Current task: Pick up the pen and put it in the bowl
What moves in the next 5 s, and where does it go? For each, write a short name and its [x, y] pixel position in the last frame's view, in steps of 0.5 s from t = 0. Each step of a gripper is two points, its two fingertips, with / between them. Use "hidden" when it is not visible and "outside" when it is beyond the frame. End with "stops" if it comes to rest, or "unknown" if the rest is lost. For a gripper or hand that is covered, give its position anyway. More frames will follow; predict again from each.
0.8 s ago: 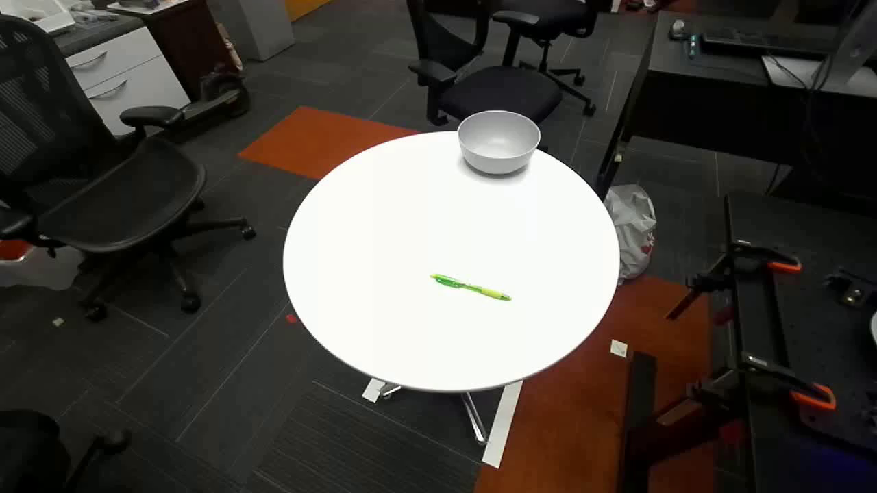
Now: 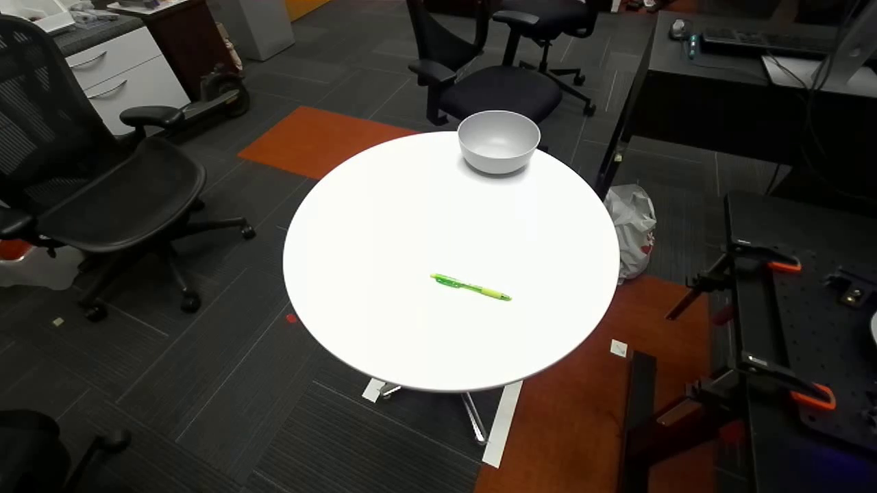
gripper: outside outside/[791, 39] [634, 130]/[653, 193] [564, 200]/[564, 259] [517, 221]/[507, 271] [505, 232]/[492, 278] [503, 233]/[490, 279] [491, 236]/[477, 280] [479, 251]/[465, 295] [473, 263]/[462, 299] [465, 277]/[462, 288]

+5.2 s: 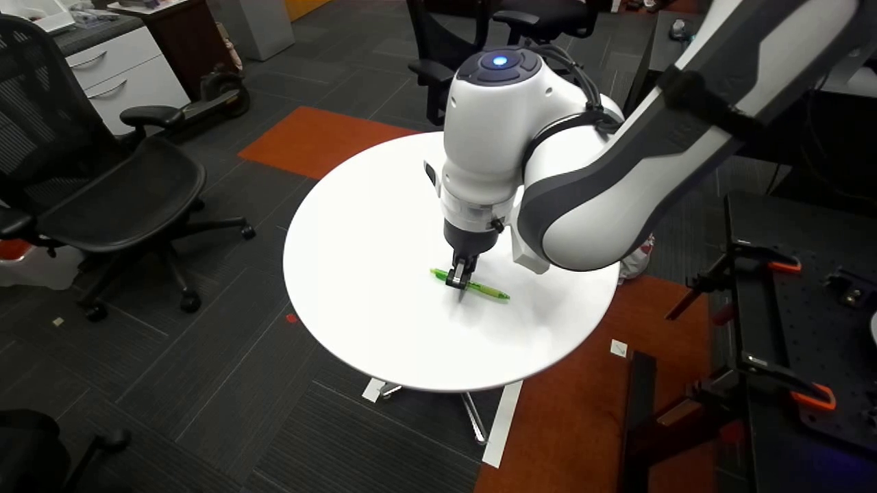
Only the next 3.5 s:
green pen: [470, 285] [463, 224] [469, 153] [491, 116] [499, 93] [496, 116] [493, 139] [493, 149]
gripper: [463, 278]/[461, 284] [457, 220]/[454, 226] [462, 148]/[459, 152] [487, 110]/[483, 114] [495, 87]/[491, 90] [490, 101]/[486, 104] [491, 117]/[486, 120] [500, 110]/[479, 124]

